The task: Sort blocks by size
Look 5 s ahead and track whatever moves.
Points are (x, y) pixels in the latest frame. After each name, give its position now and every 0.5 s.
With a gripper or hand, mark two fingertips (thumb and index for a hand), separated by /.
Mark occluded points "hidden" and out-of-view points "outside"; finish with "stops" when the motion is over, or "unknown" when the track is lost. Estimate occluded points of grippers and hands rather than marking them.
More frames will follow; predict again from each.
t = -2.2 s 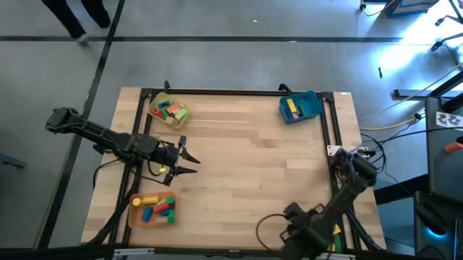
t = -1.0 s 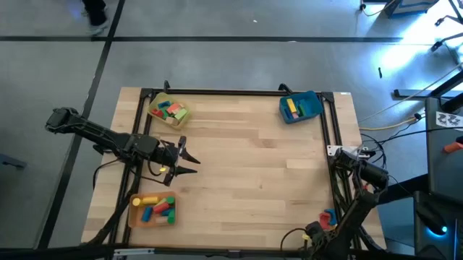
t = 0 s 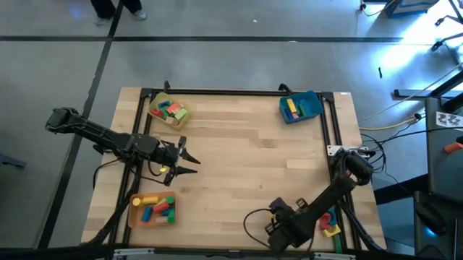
robot's right gripper: (284, 216)/(284, 216) (321, 245)/(322, 245) (332, 249)/(332, 248) (335, 247)/(336, 246) (336, 245)/(337, 244) (321, 241)/(321, 241) (321, 240)/(322, 240) (334, 248)/(334, 248) (324, 244)/(324, 243) (322, 241)/(323, 241) (335, 245)/(335, 245)

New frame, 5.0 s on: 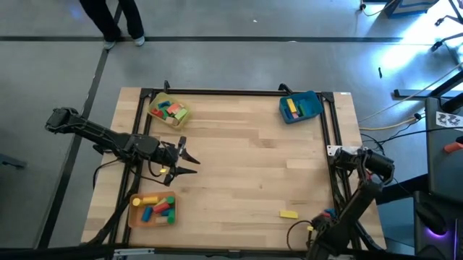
green rectangular block: hidden hidden hidden hidden hidden hidden hidden (252, 191) (256, 168) (260, 145) hidden
robot's left gripper: (200, 164)/(198, 172) (200, 164)/(198, 172) (200, 164)/(198, 172) (200, 164)/(198, 172) (200, 164)/(198, 172) (201, 166)/(199, 173) (204, 160)/(201, 172) (210, 162)/(207, 175) (211, 175)/(206, 188) (206, 167)/(202, 180) (205, 163)/(202, 176)
robot's right gripper: (335, 245)/(335, 245) (328, 245)/(328, 245) (307, 229)/(307, 228) (299, 225)/(300, 224) (294, 220)/(304, 213) (294, 219)/(298, 217) (285, 214)/(289, 211) (253, 196)/(256, 192) (238, 186)/(241, 181) (258, 150)/(262, 147) (283, 121)/(287, 118)

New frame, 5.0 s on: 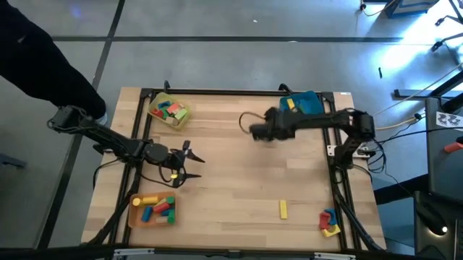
robot's right gripper: (283, 121)/(287, 118) (297, 108)/(301, 105) (296, 101)/(300, 99) (298, 108)/(307, 104) (281, 120)/(291, 114) (272, 162)/(282, 156) (275, 202)/(285, 197) (277, 209)/(288, 206) (278, 208)/(283, 206) (276, 207)/(281, 205) (276, 200)/(281, 198)

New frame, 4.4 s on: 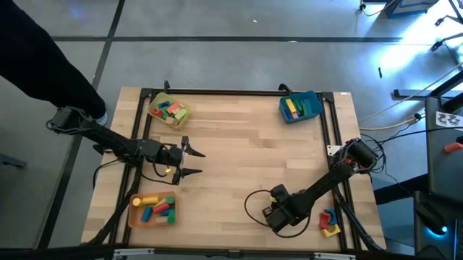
robot's right gripper: (276, 207)/(282, 205) (275, 203)/(280, 200) (279, 182)/(284, 179) (280, 143)/(285, 141) (287, 114)/(292, 112) (294, 100)/(299, 98) (295, 101)/(299, 99) (294, 103)/(301, 100) (287, 113)/(298, 107) (280, 158)/(287, 151) (294, 194)/(298, 187)

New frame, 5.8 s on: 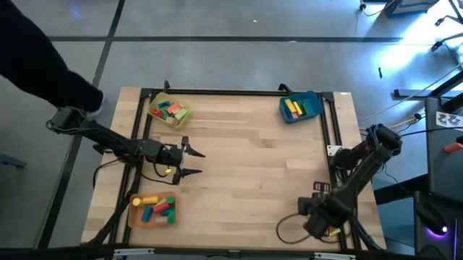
red arch block: hidden hidden hidden hidden hidden hidden hidden (243, 158) (223, 141) (199, 120) (188, 112)
robot's left gripper: (205, 158)/(203, 171) (205, 158)/(203, 171) (205, 158)/(203, 171) (205, 158)/(203, 171) (205, 158)/(203, 171) (205, 158)/(203, 171) (205, 159)/(202, 172) (198, 159)/(195, 172) (187, 148)/(183, 163) (184, 145)/(181, 160) (183, 144)/(180, 158)
robot's right gripper: (315, 214)/(315, 205) (325, 220)/(324, 210) (325, 218)/(325, 209) (326, 217)/(326, 214) (322, 214)/(322, 212) (303, 204)/(303, 202) (275, 185)/(275, 183) (252, 161)/(253, 160) (232, 136)/(233, 135) (202, 118)/(203, 117) (184, 102)/(185, 101)

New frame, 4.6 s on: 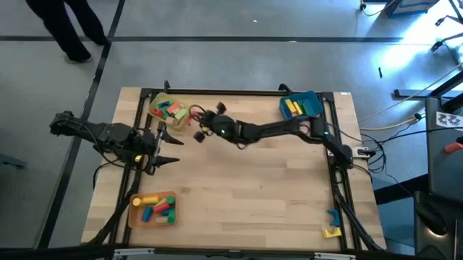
red arch block: (194, 116) (187, 110) (179, 104) (177, 107) stops
bystander's hand: outside outside outside (42, 16)/(42, 23) (78, 23)/(74, 29) (92, 13)/(98, 16) (81, 23)/(78, 29) (75, 17)/(68, 22) (99, 13)/(93, 17) (77, 9)/(72, 14) outside
robot's left gripper: (184, 145)/(180, 159) (183, 143)/(180, 158) (184, 142)/(181, 157) (183, 142)/(181, 156) (184, 142)/(181, 156) (185, 145)/(183, 159) (191, 151)/(189, 164) stops
robot's right gripper: (197, 114)/(198, 113) (182, 100)/(183, 98) (181, 99)/(182, 97) (180, 105)/(184, 100) (181, 94)/(186, 86) (207, 111)/(210, 101) (232, 161)/(233, 149) (249, 186)/(253, 175) (280, 207)/(285, 198) (306, 226)/(310, 216) (315, 232)/(316, 221)

